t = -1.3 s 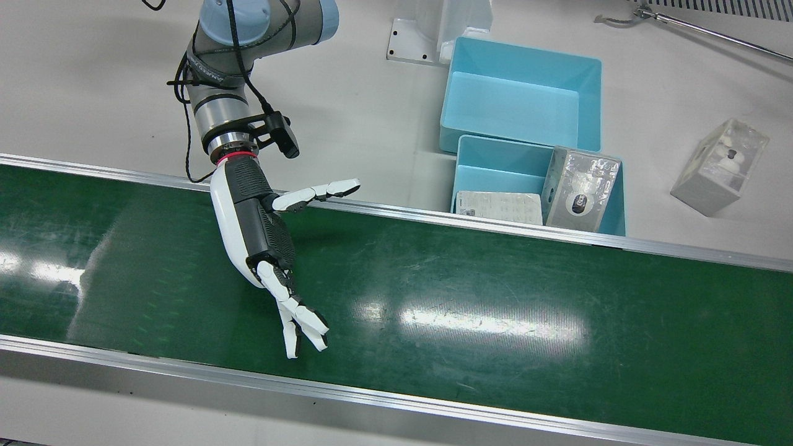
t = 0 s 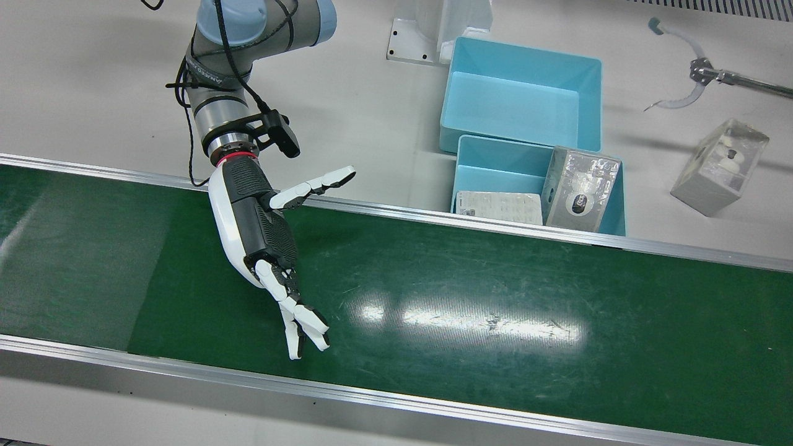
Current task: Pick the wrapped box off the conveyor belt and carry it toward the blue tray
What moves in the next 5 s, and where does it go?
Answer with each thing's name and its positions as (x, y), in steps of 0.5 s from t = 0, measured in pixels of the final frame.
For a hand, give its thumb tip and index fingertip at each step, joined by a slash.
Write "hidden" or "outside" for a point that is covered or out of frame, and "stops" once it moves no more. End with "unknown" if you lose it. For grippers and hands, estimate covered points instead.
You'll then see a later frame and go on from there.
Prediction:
large plastic-wrapped white box: hidden hidden hidden (785, 350) (769, 343) (753, 335) (733, 328) (705, 322) (677, 315) (632, 309) (589, 303)
white box with barcode label: (498, 211) (498, 211) (498, 211) (498, 209) (506, 160) (515, 110) (517, 83) (512, 83) stops
wrapped box with camera picture: (580, 191) (577, 197) (573, 202) (570, 208) (570, 208) (570, 208) (570, 208) (570, 208) (567, 208) (530, 203) (510, 201)
metal reacher grabber tool: (709, 73) (702, 100) (695, 126) (687, 152) (673, 149) (658, 147) (658, 152) (674, 168) (686, 184) (650, 204) (630, 197)
white and black robot hand: (354, 171)/(328, 330) (353, 173)/(325, 328) (351, 175)/(322, 327) (349, 177)/(318, 326) (347, 179)/(316, 326) (346, 181)/(313, 327) (343, 182)/(309, 328) (339, 181)/(303, 332) (335, 181)/(298, 335) (327, 186)/(288, 335) (323, 194)/(281, 341)

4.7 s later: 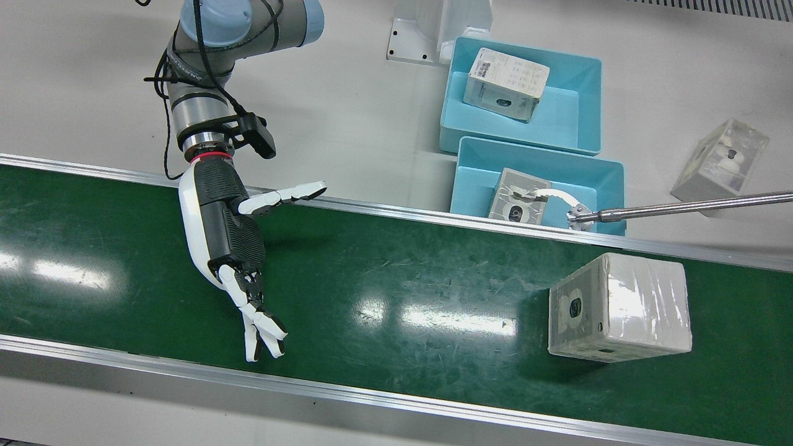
large plastic-wrapped white box: (618, 307) (575, 301) (534, 295) (492, 288) (451, 282) (403, 276) (356, 270) (369, 244) (392, 215) (415, 187) (480, 161)
wrapped box with camera picture: (518, 202) (506, 201) (514, 176) (533, 135) (551, 96) (532, 105) (513, 115) stops
metal reacher grabber tool: (638, 211) (627, 190) (632, 156) (648, 114) (665, 75) (714, 115) (764, 155) hidden hidden hidden hidden
white and black robot hand: (325, 187)/(285, 336) (322, 197)/(279, 343) (327, 199)/(285, 346) (338, 195)/(298, 346) (348, 192)/(311, 347) (355, 194)/(320, 347) (362, 197)/(330, 347) (371, 163)/(350, 318) (379, 123)/(372, 285) (388, 83)/(394, 252) (456, 72)/(464, 222)

